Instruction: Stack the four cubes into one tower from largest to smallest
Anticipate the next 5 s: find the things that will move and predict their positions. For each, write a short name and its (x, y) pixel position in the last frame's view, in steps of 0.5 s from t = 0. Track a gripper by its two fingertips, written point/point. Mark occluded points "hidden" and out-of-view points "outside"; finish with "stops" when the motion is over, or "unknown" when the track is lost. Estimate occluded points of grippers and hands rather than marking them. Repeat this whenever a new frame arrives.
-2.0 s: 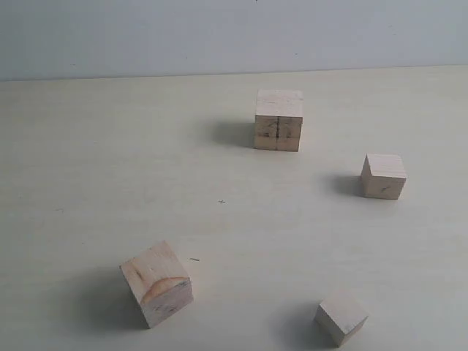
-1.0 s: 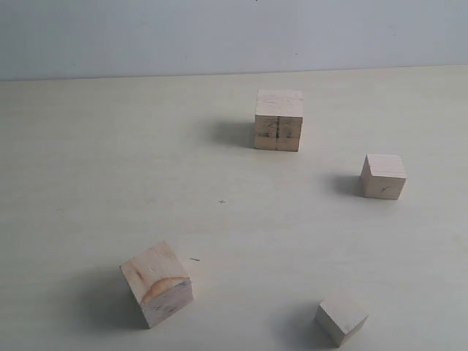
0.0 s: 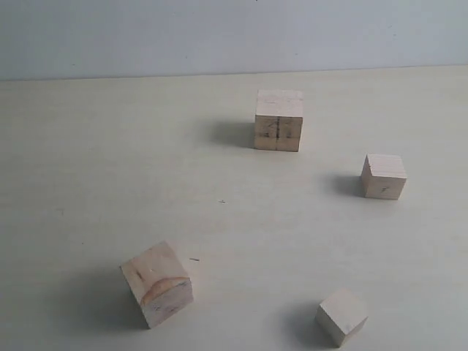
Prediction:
largest wooden cube with dark line: (279, 120) (279, 120) (279, 120) (279, 120) (279, 120) (281, 121) (267, 135) (243, 162) (245, 162) (244, 159) (243, 158)
robot's right gripper: outside (309, 64)/(310, 64) (248, 68)/(268, 66) (246, 82)/(307, 78) (256, 109)/(312, 108) (260, 115)/(307, 114) (243, 128)/(291, 133) (217, 158)/(269, 156) (215, 159)/(268, 156) (219, 153)/(270, 148) (215, 159)/(277, 152)

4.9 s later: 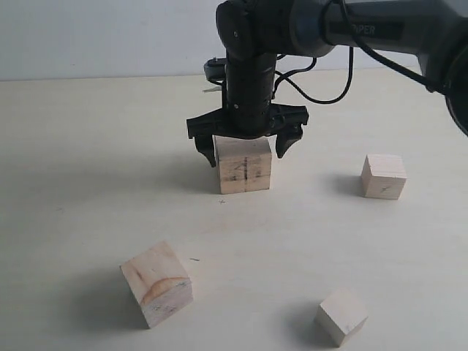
largest wooden cube with dark line: (243, 158) (243, 158) (243, 158) (243, 158) (243, 158) (243, 158) (242, 158) (241, 158) (230, 159) stops
robot's right gripper: (215, 163)/(278, 156) (213, 125)/(277, 110) (246, 140)/(298, 117) (294, 118)/(294, 117) (282, 146)/(283, 146) (270, 149)/(270, 149) (299, 143)/(299, 143) (275, 163)/(276, 163) (262, 165)/(262, 165) (271, 155)/(271, 155) (260, 140)/(260, 140)

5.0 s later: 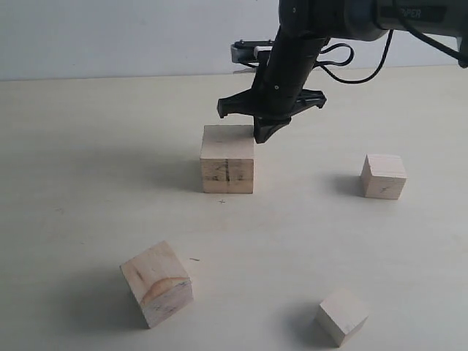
second-largest wooden cube with reddish grain: (156, 284) (156, 284) (156, 284) (156, 284) (156, 284) (156, 284) (156, 281) (166, 252) (220, 114) (218, 69) (221, 94)
robot's left gripper: outside outside (8, 156)/(9, 156) (128, 237)/(136, 271) (152, 213)/(177, 284) (154, 241)/(176, 306) (153, 255)/(169, 304) (148, 226)/(164, 270) (218, 52)/(205, 114) (208, 53)/(211, 88) (232, 78)/(219, 118)
robot's right gripper: (260, 140)/(260, 140) (298, 73)/(298, 73) (389, 40)/(389, 40) (444, 109)/(444, 109) (445, 115)/(445, 115) (445, 115)/(445, 115) (445, 115)/(445, 115) (444, 115)/(445, 115) (439, 147)/(439, 147) (437, 175)/(438, 175) (436, 175)/(437, 175)

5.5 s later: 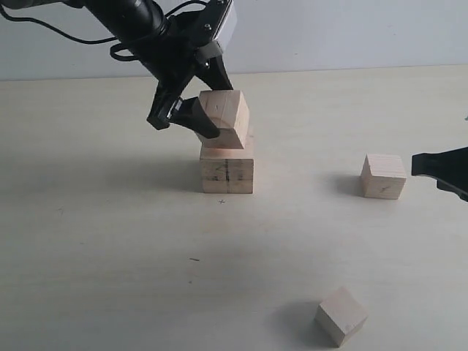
second-largest wooden cube with reddish grain: (223, 119) (226, 118) (229, 119) (229, 123) (228, 122) (226, 121) (224, 123) (224, 124) (232, 128) (235, 127) (236, 126)
robot's left gripper: (231, 98)/(216, 135) (232, 92)/(219, 131) (235, 97)/(221, 135) (235, 101)/(223, 138) (234, 102)/(223, 139) (232, 102)/(222, 139) (232, 102)/(221, 138) (232, 103)/(221, 140) (241, 98)/(233, 135) (241, 89)/(235, 126) (239, 85)/(236, 121)
robot's right gripper: (437, 180)/(437, 180) (437, 180)/(437, 180) (437, 180)/(437, 180) (437, 181)/(437, 181) (437, 181)/(437, 181) (437, 181)/(437, 181) (437, 181)/(437, 181) (437, 181)/(437, 181) (437, 184)/(438, 184) (437, 185)/(438, 185) (376, 153)/(376, 153)

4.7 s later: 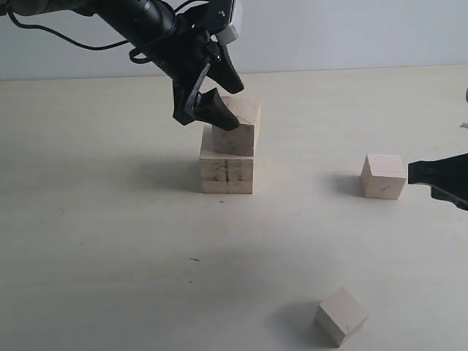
second-largest wooden cube with reddish grain: (236, 126) (236, 126) (236, 126) (236, 126) (230, 126) (226, 127) stops
robot's left gripper: (241, 89)/(236, 126) (231, 56)/(233, 71) (151, 78)/(152, 78) (188, 106)/(188, 106) (196, 112)/(196, 111) (201, 116)/(201, 116) (203, 119)/(203, 119) (201, 118)/(201, 118) (33, 18)/(33, 17) outside outside
robot's right gripper: (433, 189)/(433, 189) (305, 115)/(305, 115) (266, 94)/(266, 94) (262, 116)/(262, 116) (257, 117)/(258, 117) (250, 119)/(250, 119) (248, 99)/(248, 99) (255, 88)/(255, 88) (397, 81)/(397, 81) (401, 121)/(401, 121) (391, 133)/(400, 131)

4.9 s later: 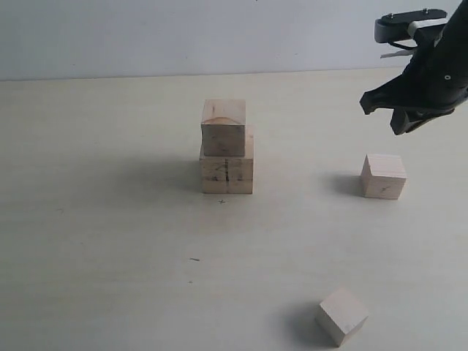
medium-small pale wooden cube: (383, 176) (383, 176) (383, 176) (383, 176) (383, 176) (383, 176) (383, 176) (384, 176) (380, 171) (298, 48) (188, 69)
robot's right gripper: (392, 129)/(400, 128) (405, 129)/(414, 128) (440, 94)/(451, 94) (443, 90)/(453, 90) (411, 139)/(424, 139) (369, 155)/(411, 155) (366, 163)/(406, 163) (366, 171)/(404, 172) (363, 170)/(398, 173) (285, 47)/(322, 50) (170, 59)/(209, 63)

